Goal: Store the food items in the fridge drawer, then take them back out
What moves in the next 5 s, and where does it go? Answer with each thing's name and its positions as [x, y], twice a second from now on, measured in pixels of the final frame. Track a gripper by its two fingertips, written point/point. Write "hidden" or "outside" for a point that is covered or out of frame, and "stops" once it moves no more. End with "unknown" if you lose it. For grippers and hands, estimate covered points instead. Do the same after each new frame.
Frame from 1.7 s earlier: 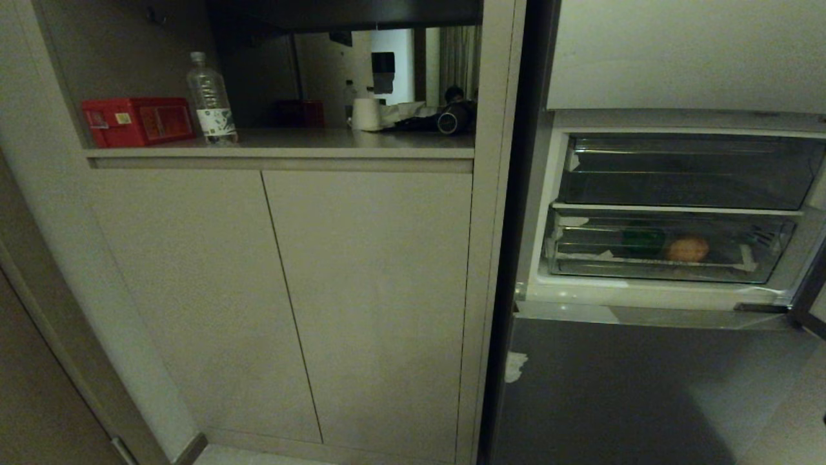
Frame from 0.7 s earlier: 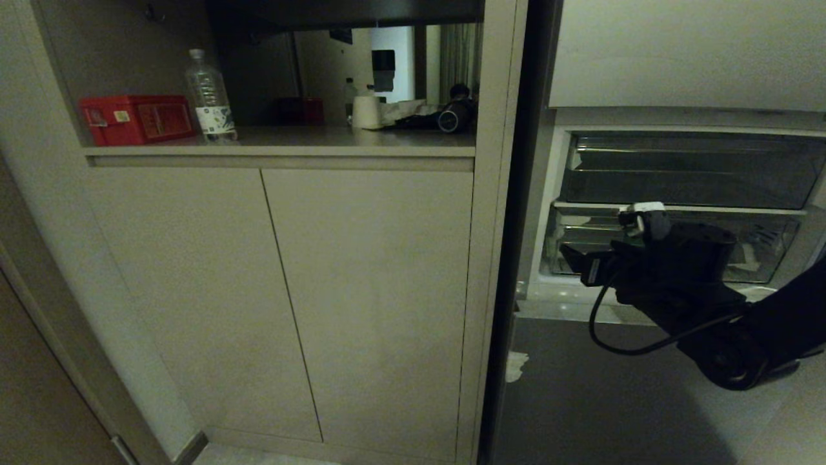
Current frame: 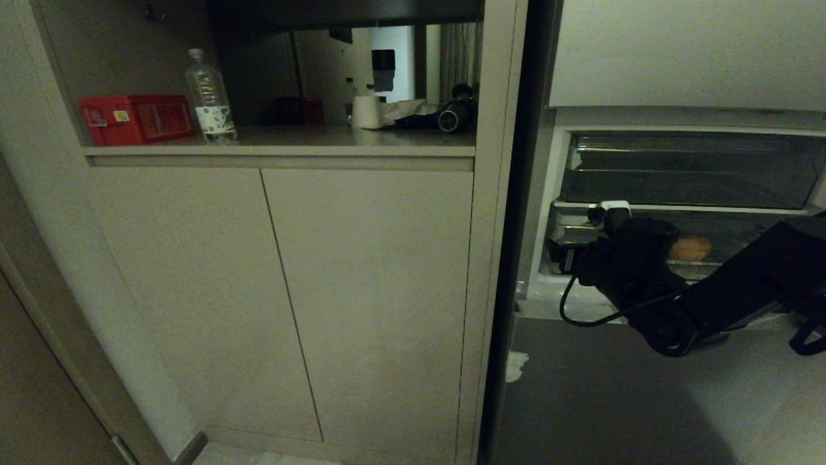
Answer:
clear plastic fridge drawer: [663, 244] [663, 244] [663, 244] [663, 244] [663, 244] [663, 244] [664, 245] [666, 246] [669, 247] [676, 253] [688, 263]
round orange-brown food item: [688, 249] [688, 249] [688, 249] [688, 249] [688, 249] [688, 249] [690, 250] [694, 253] [698, 256] [713, 265] [739, 283]
robot's right gripper: [552, 238]/[604, 237] [548, 231]/[599, 231] [551, 233]/[603, 233] [552, 232]/[603, 232] [550, 229]/[601, 230] [550, 228]/[601, 229] [557, 226]/[592, 227] [560, 225]/[561, 225] [558, 227]/[560, 227] [574, 241]/[575, 241] [585, 262]/[598, 262]

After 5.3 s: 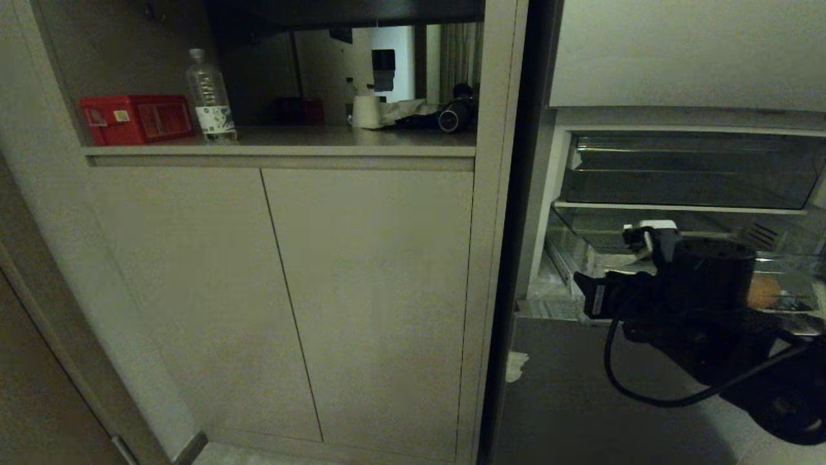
clear plastic fridge drawer: [694, 269] [696, 270] [696, 270] [696, 270] [697, 272] [707, 282] [712, 290] stops
green bell pepper: hidden [693, 276] [693, 276] [693, 276] [695, 278] [713, 291] [725, 298] stops
round orange-brown food item: [752, 292] hidden [752, 294] [752, 294] [756, 297] [776, 314] [791, 325] stops
robot's right gripper: [583, 272]/[616, 271] [614, 288]/[673, 287] [646, 228]/[708, 229] [675, 224]/[677, 224] [654, 245]/[655, 245] [659, 270]/[661, 270] [678, 278]/[680, 278] [666, 240]/[667, 240] [675, 231]/[677, 231] [823, 236]/[825, 237] outside

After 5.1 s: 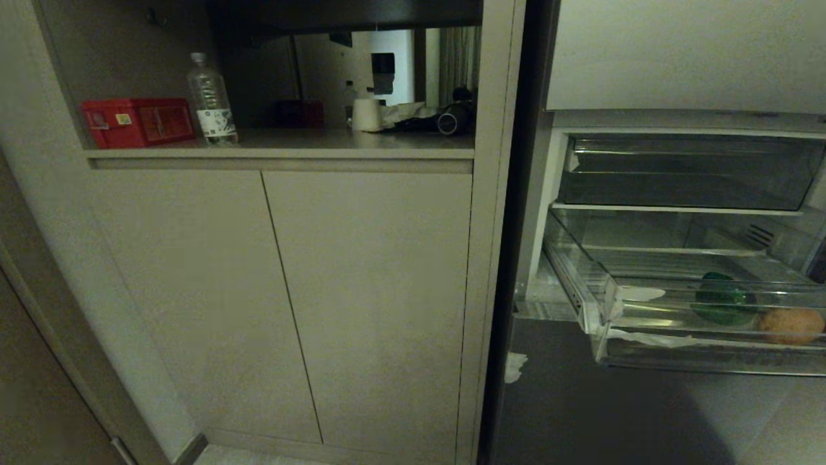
clear plastic fridge drawer: [712, 291] [712, 291] [712, 291] [712, 291] [711, 293] [703, 313] [691, 340] [681, 362] [679, 366] [683, 363] [691, 357]
green bell pepper: [725, 298] [725, 298] [725, 298] [725, 298] [724, 301] [713, 319] [699, 344] [690, 365] [687, 369] [691, 367] [702, 363]
round orange-brown food item: [791, 325] [791, 325] [791, 325] [791, 325] [790, 328] [778, 348] [762, 376] [748, 398] [745, 403] [750, 402] [763, 399]

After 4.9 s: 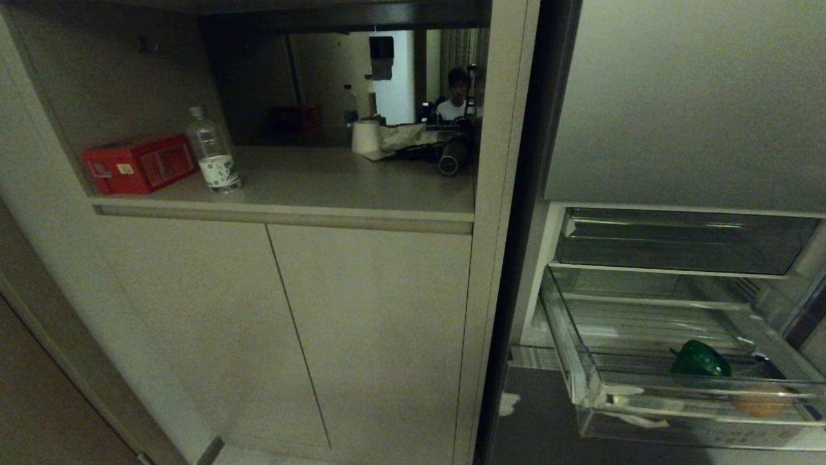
green bell pepper: [701, 363] [705, 362] [709, 361] [711, 360] [711, 360] [711, 360] [714, 363] [712, 365] [711, 366] [717, 367] [741, 357]
robot's right gripper: outside outside outside [747, 331]/[749, 331] [724, 337]/[726, 337] [707, 345]/[748, 349] [681, 347]/[738, 351] [673, 363]/[734, 367] [672, 364]/[736, 369] [683, 374]/[731, 378] [705, 349]/[758, 353]

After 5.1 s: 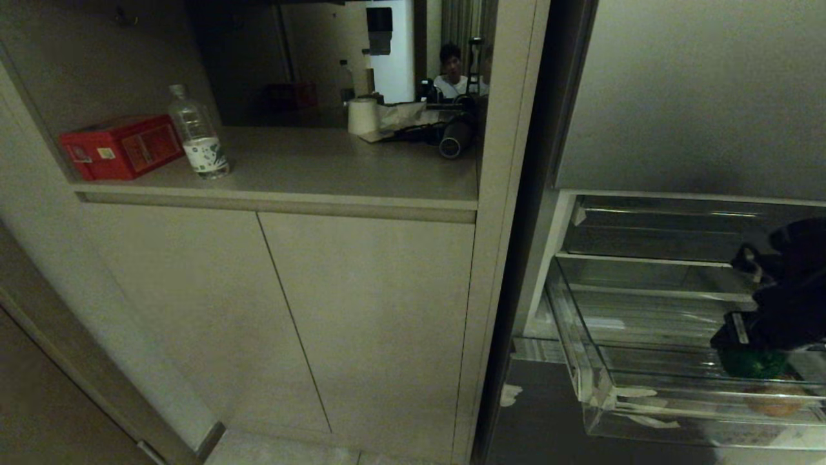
clear plastic fridge drawer: [700, 353] [699, 353] [632, 332] [527, 318] [417, 315] [355, 314] [346, 315] stops
green bell pepper: [751, 353] [800, 340] hidden hidden hidden hidden hidden hidden hidden hidden hidden
round orange-brown food item: [774, 397] [772, 396] [698, 363] [588, 332] [479, 314] [418, 303] [411, 302] stops
robot's right gripper: [716, 342]/[772, 346] [772, 318]/outside outside outside outside outside outside outside outside outside outside

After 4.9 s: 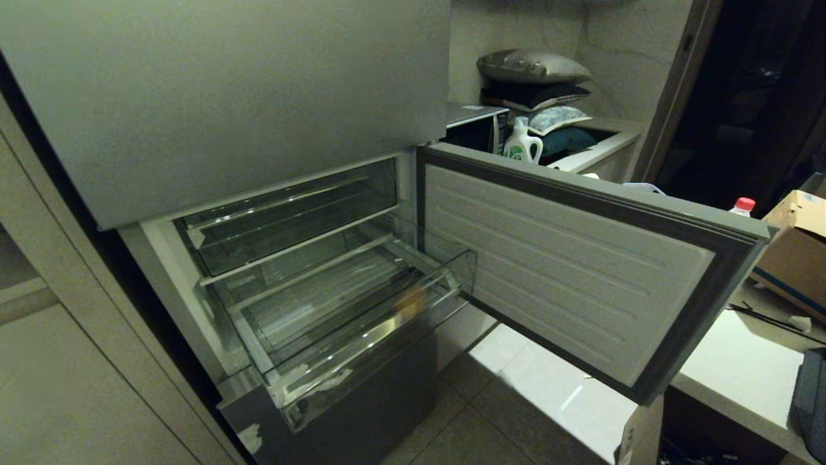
clear plastic fridge drawer: [345, 315] [344, 315] [342, 314] [412, 300] [489, 295] [494, 292] [486, 288] stops
round orange-brown food item: [410, 302] [410, 302] [408, 301] [475, 296] [548, 304] stops
robot's right gripper: outside outside outside outside outside outside outside outside outside outside [742, 218]/[743, 218]

